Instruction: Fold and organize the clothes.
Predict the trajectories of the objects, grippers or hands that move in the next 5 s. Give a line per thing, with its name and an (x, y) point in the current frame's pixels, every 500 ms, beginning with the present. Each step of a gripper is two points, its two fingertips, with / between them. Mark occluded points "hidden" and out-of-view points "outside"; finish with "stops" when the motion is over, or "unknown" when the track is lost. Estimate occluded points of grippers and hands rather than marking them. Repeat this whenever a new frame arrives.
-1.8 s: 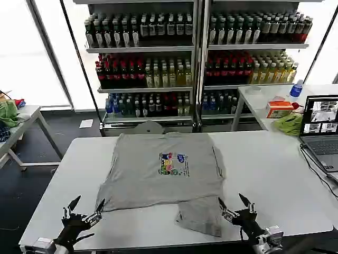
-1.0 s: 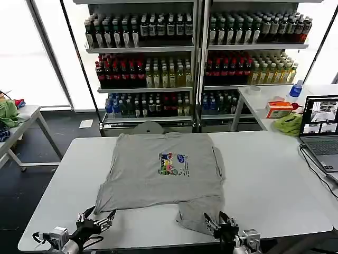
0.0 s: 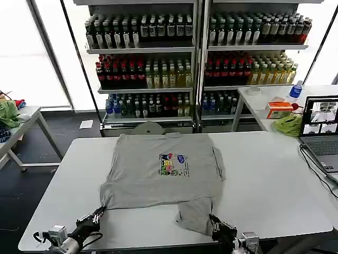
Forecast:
grey printed shirt: (165, 175) (165, 176) (165, 174) (165, 171) (165, 164) (164, 160) (164, 160) (164, 160) (164, 160) (164, 161) (164, 163)
robot's left gripper: (107, 209)/(107, 209) (105, 208)/(106, 208) (100, 204)/(101, 204) (99, 191)/(99, 191) (106, 172)/(107, 172) (104, 162)/(120, 163) (102, 160)/(117, 161) (102, 174)/(118, 175) (111, 181)/(112, 181) stops
robot's right gripper: (209, 219)/(209, 219) (211, 214)/(211, 214) (212, 211)/(212, 211) (211, 187)/(211, 187) (207, 160)/(207, 160) (196, 149)/(212, 149) (200, 151)/(216, 150) (215, 170)/(221, 169) (214, 177)/(214, 177) (215, 179)/(215, 179) (212, 181)/(212, 181)

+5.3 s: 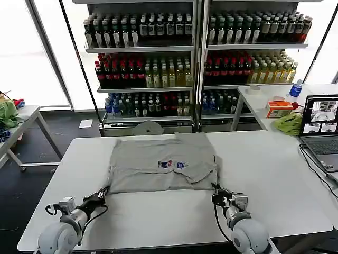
grey printed shirt: (164, 164) (165, 175) (166, 186) (167, 197) stops
robot's left gripper: (110, 189)/(110, 189) (102, 203)/(102, 203) (95, 216)/(96, 216) (83, 221)/(103, 220) (78, 211)/(98, 211) (82, 195)/(100, 195) (86, 176)/(102, 177) (94, 168)/(109, 168) (101, 166)/(116, 166) (114, 168)/(114, 168) (117, 168)/(117, 168)
robot's right gripper: (213, 182)/(213, 182) (219, 195)/(219, 195) (227, 211)/(227, 211) (219, 217)/(238, 212) (216, 194)/(234, 189) (205, 164)/(220, 159) (195, 148)/(209, 145) (195, 147)/(201, 146) (193, 150)/(193, 150) stops

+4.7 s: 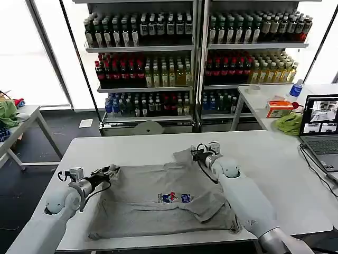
grey printed shirt: (167, 197) (167, 197) (166, 197) (166, 197) (166, 204) (167, 210) (168, 211) (168, 211) (168, 211) (162, 210) (155, 210)
robot's left gripper: (116, 169)/(116, 169) (118, 166)/(118, 166) (115, 162)/(115, 162) (109, 164)/(110, 164) (104, 179)/(104, 179) (95, 203)/(113, 204) (88, 210)/(107, 212) (80, 208)/(100, 206) (90, 213)/(109, 208) (105, 214)/(105, 214) (108, 214)/(108, 214)
robot's right gripper: (191, 150)/(191, 150) (193, 149)/(193, 149) (196, 147)/(196, 147) (208, 151)/(208, 151) (218, 165)/(218, 165) (214, 193)/(232, 189) (224, 187)/(243, 183) (234, 166)/(254, 162) (241, 161)/(260, 159) (241, 159)/(261, 158) (239, 159)/(258, 157)

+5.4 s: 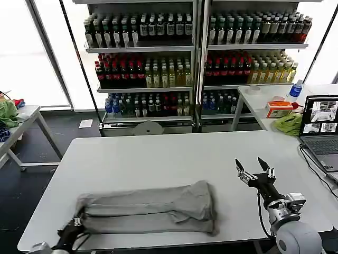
grey printed shirt: (151, 210) (136, 209) (121, 208) (114, 208) (117, 210) (117, 210) (117, 210) (118, 209) (119, 209) (119, 209) (100, 208)
robot's left gripper: (84, 207)/(84, 207) (20, 199)/(20, 199) (57, 173)/(57, 173) (114, 185)/(114, 185) (128, 196)/(145, 199) (126, 188)/(144, 191) (88, 185)/(106, 185) (78, 203)/(96, 199) (91, 207)/(92, 207) (97, 205)/(98, 205) (80, 201)/(80, 201)
robot's right gripper: (236, 157)/(255, 155) (235, 156)/(254, 154) (234, 160)/(254, 158) (236, 165)/(256, 163) (236, 166)/(256, 164) (233, 165)/(252, 163) (230, 167)/(249, 165) (230, 166)/(249, 163) (230, 165)/(249, 162) (230, 164)/(249, 161) (230, 162)/(249, 159)

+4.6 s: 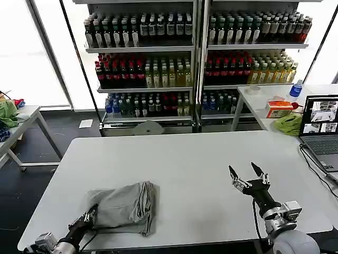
grey printed shirt: (119, 209) (95, 208) (50, 200) (79, 199) (108, 198) (129, 198) (133, 199) (133, 199) (133, 199) (140, 199) (156, 198)
robot's left gripper: (96, 205)/(97, 205) (71, 199)/(71, 199) (25, 183)/(26, 183) (48, 174)/(49, 174) (113, 183)/(129, 180) (143, 175)/(156, 169) (117, 154)/(130, 147) (83, 151)/(99, 144) (74, 153)/(91, 146) (68, 154)/(86, 147) (67, 156)/(85, 149)
robot's right gripper: (230, 163)/(249, 161) (230, 162)/(249, 160) (231, 161)/(250, 158) (233, 162)/(252, 160) (230, 168)/(249, 166) (216, 171)/(233, 169) (186, 176)/(202, 174) (160, 197)/(175, 195) (157, 195)/(157, 195) (159, 193)/(159, 193) (186, 190)/(186, 190)

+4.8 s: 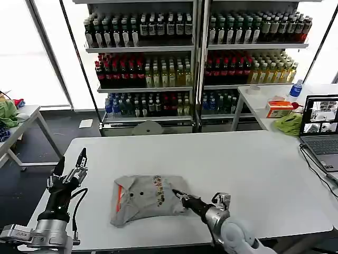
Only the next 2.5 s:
grey printed shirt: (151, 198) (165, 197) (179, 195) (182, 194) stops
robot's left gripper: (66, 156)/(83, 149) (66, 157)/(84, 150) (62, 158)/(82, 152) (59, 168)/(84, 166) (62, 189)/(87, 187) (61, 194)/(88, 193)
robot's right gripper: (173, 190)/(173, 190) (193, 188)/(208, 186) (205, 179)/(220, 175) (221, 161)/(238, 157) (219, 168)/(237, 162) (217, 176)/(236, 169)

